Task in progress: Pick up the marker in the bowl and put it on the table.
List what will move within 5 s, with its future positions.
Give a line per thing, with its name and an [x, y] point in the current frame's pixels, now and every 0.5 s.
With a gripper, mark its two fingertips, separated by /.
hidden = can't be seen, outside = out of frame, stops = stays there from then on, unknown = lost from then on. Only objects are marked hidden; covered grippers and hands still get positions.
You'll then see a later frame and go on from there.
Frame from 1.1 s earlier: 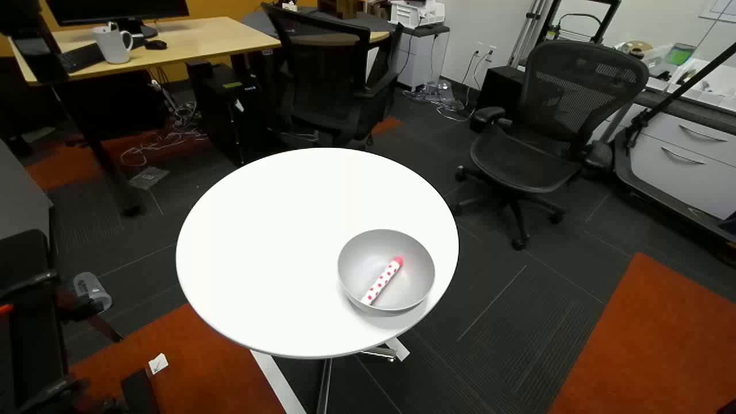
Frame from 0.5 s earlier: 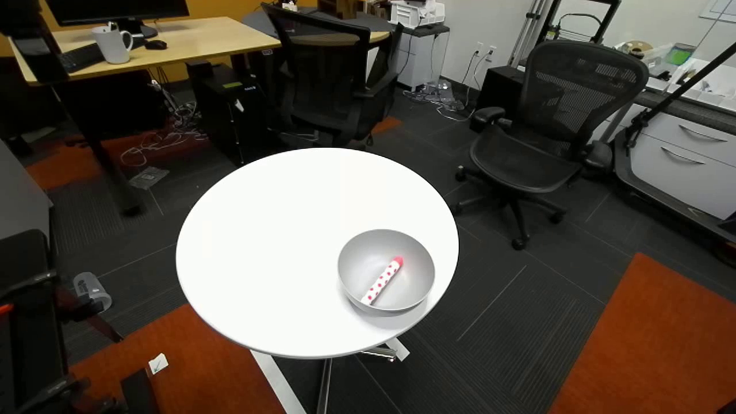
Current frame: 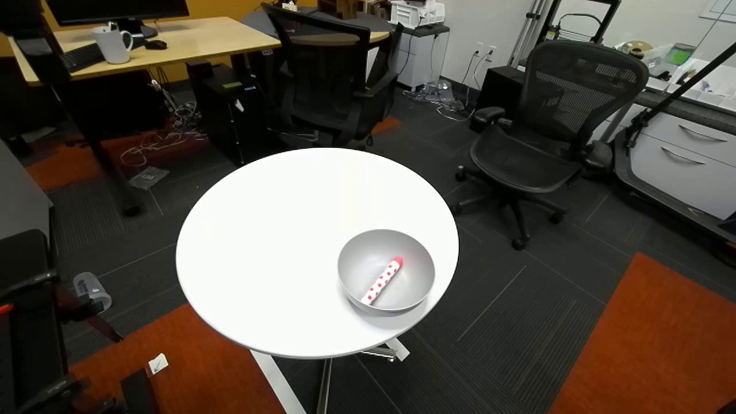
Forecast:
gripper: [65, 78]/[55, 54] [148, 99]/[118, 75] [282, 140]/[222, 120] [330, 162]/[277, 144] [330, 160]/[277, 142] [355, 190]/[301, 175] [367, 232]/[316, 215] [393, 245]/[344, 229] [406, 257]/[359, 240] [411, 263]/[366, 246] [405, 274]/[362, 256]

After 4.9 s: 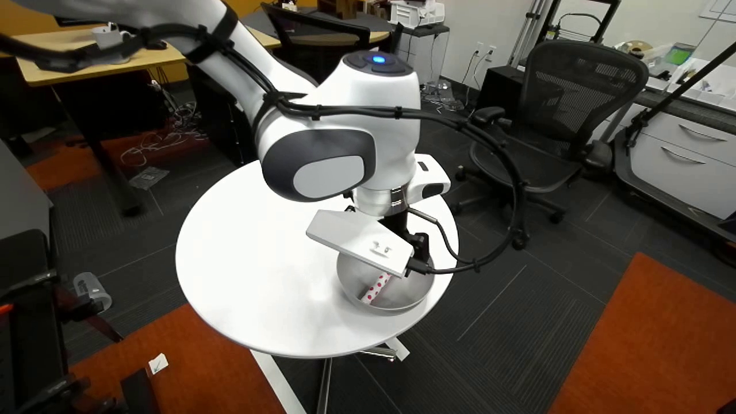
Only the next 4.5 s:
white marker with red dots: [383, 281] [383, 281] [383, 281] [385, 274] [384, 229] [346, 169] [302, 167] [298, 181] [301, 198] [302, 214]
gripper: [406, 271]/[363, 253] [405, 278]/[363, 260] [397, 283]/[371, 271] [389, 282]/[381, 278] [405, 233]/[394, 229] [352, 165]/[342, 163] [306, 165]/[297, 164] [311, 200]/[303, 198] [316, 211]/[306, 210] [328, 203]/[298, 199]

